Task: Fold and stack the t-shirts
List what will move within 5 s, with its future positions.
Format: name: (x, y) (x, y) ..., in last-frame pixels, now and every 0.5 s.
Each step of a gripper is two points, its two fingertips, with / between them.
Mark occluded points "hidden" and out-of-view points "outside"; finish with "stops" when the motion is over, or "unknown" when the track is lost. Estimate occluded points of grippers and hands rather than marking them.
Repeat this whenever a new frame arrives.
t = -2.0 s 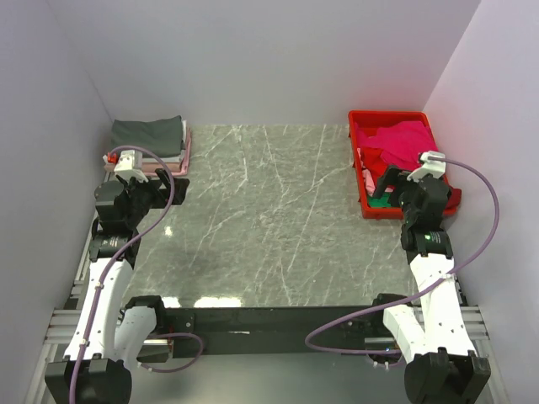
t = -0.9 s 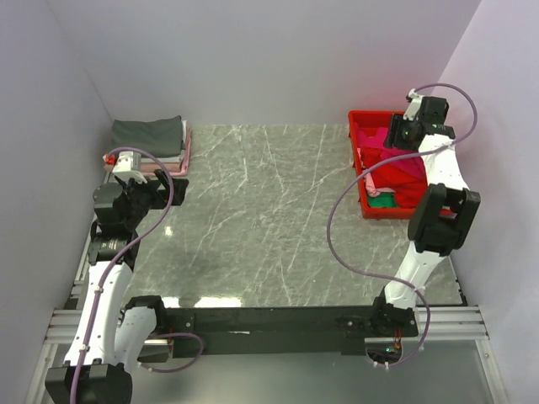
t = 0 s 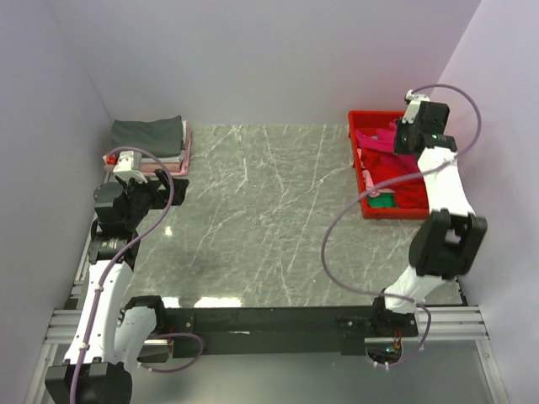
crimson t-shirt: (393, 144) (350, 156) (298, 188) (285, 213) (280, 224) (280, 224) (280, 224) (279, 224) (270, 227) (268, 227) (258, 233)
robot's left gripper: (161, 181)/(187, 180) (160, 181)/(186, 180) (160, 178)/(186, 179) (166, 178)/(191, 181) (223, 213)/(241, 218) (231, 237)/(243, 242) (237, 234)/(246, 238) (242, 230)/(242, 230) (242, 220)/(242, 220) (244, 221)/(244, 221) (235, 220)/(235, 220)
robot's right gripper: (395, 146)/(395, 146) (352, 116)/(352, 116) (318, 130)/(318, 130) (296, 177)/(312, 161) (316, 223)/(325, 208) (316, 221)/(325, 206) (315, 224)/(323, 208) (307, 261)/(304, 239) (281, 279)/(275, 257) (256, 282)/(253, 264) (257, 257)/(257, 257)

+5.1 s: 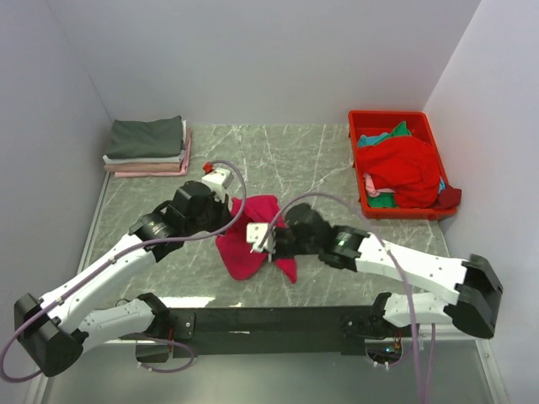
crimson t-shirt: (255, 236) (245, 236) (245, 236) (245, 236) (245, 239) (252, 238) (270, 196) (286, 165) (251, 123) (215, 142) (266, 213)
robot's left gripper: (232, 218)/(232, 218) (231, 216)/(231, 216) (231, 218)/(231, 218) (230, 218)/(230, 218) (231, 220)/(231, 220) (226, 207)/(226, 207) (183, 128)/(183, 128) (187, 86)/(187, 86) (127, 40)/(127, 40) (105, 80)/(105, 80) (222, 220)/(228, 237)
robot's right gripper: (262, 247)/(262, 247) (252, 294)/(246, 278) (232, 265)/(232, 265) (232, 261)/(230, 244) (235, 252)/(233, 245) (255, 237)/(255, 237) (319, 181)/(319, 181) (351, 115)/(351, 115) (346, 52)/(346, 52) (328, 59)/(328, 59) (349, 157)/(365, 149)

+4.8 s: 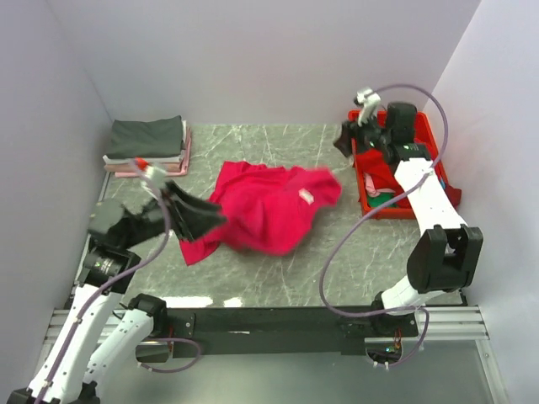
crimson t-shirt: (259, 207) (267, 215) (266, 217) (266, 218) (266, 223) (268, 231) (266, 238) (266, 238) (266, 238) (265, 237) (263, 234)
robot's left gripper: (221, 207)/(226, 217) (207, 189)/(226, 197) (181, 227)/(203, 213) (192, 241)/(204, 228) (201, 244)/(201, 244) (203, 255)/(207, 251) (194, 219)/(211, 210) (190, 185)/(202, 179) (195, 185)/(204, 182) (201, 186)/(201, 186) (189, 173)/(189, 173)
robot's right gripper: (335, 142)/(349, 134) (297, 214)/(301, 197) (259, 287)/(253, 265) (258, 285)/(255, 277) (314, 273)/(314, 273) (349, 277)/(346, 266) (315, 236)/(320, 215) (287, 204)/(295, 193) (280, 218)/(286, 207) (291, 205)/(291, 205) (300, 170)/(300, 170)

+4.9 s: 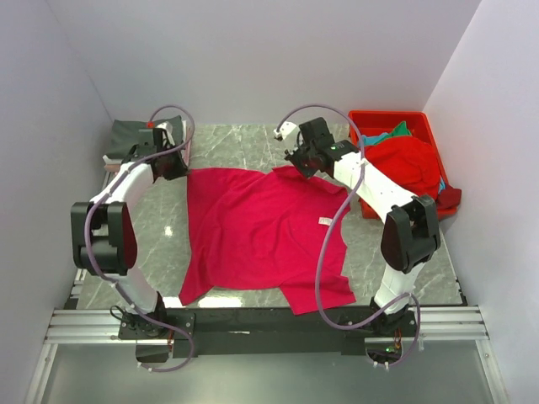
crimson t-shirt: (264, 235) (262, 231) (259, 227) (257, 218) (251, 220) (249, 218) (249, 218) (249, 217) (248, 218) (247, 221) (247, 223)
robot's left gripper: (191, 172)/(191, 172) (176, 182)/(176, 182) (165, 182)/(165, 182) (146, 176)/(146, 176) (148, 162)/(148, 162) (151, 157)/(151, 157) (150, 156)/(150, 156) (149, 163)/(149, 163) (145, 166)/(145, 166) stops
robot's right gripper: (300, 170)/(300, 170) (301, 156)/(301, 156) (304, 147)/(304, 147) (317, 118)/(317, 118) (311, 108)/(311, 108) (307, 106)/(307, 106) (305, 111)/(305, 111) (311, 117)/(311, 117) (312, 134)/(312, 134) (316, 144)/(316, 144) (319, 153)/(319, 153)

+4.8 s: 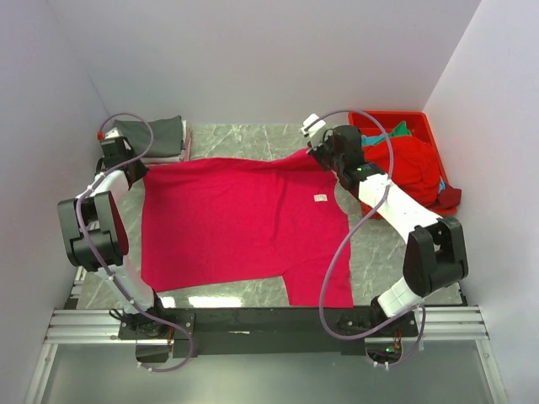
crimson t-shirt: (247, 222) (246, 224) (246, 226) (246, 227) (246, 228) (246, 229) (246, 231) stops
robot's left gripper: (143, 171)/(143, 171) (142, 167)/(142, 167) (141, 170)/(141, 170) (137, 168)/(137, 168) (138, 172)/(138, 172) (140, 176)/(140, 176) (141, 183)/(141, 183) (142, 188)/(142, 188) (126, 195)/(140, 187) (107, 183)/(127, 169) (116, 185)/(136, 172)
robot's right gripper: (318, 151)/(318, 151) (322, 154)/(322, 154) (327, 158)/(327, 158) (328, 163)/(328, 163) (329, 165)/(329, 165) (328, 168)/(328, 168) (329, 174)/(329, 174) (330, 177)/(330, 177) (329, 179)/(329, 179) (327, 188)/(327, 188) (326, 200)/(326, 200)

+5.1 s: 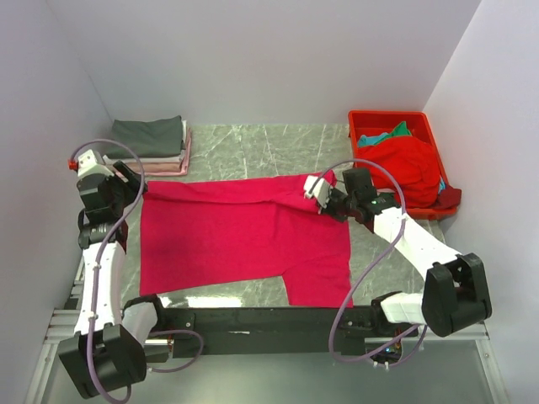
robot's left gripper: (121, 188)/(140, 176) (140, 191)/(165, 184) (144, 191)/(169, 185) (144, 191)/(169, 185) (145, 191)/(169, 185) (145, 191)/(170, 186) (145, 191)/(170, 186) (145, 191)/(170, 186) (141, 197)/(162, 184) (155, 184)/(160, 179) (156, 196)/(157, 195)
robot's right gripper: (325, 210)/(325, 210) (317, 208)/(323, 193) (299, 208)/(306, 203) (295, 208)/(302, 204) (294, 209)/(298, 207) (289, 212)/(293, 210) (284, 220)/(287, 217) (272, 237)/(274, 232) (318, 173)/(327, 168) (314, 175)/(321, 170) (313, 176)/(321, 171)

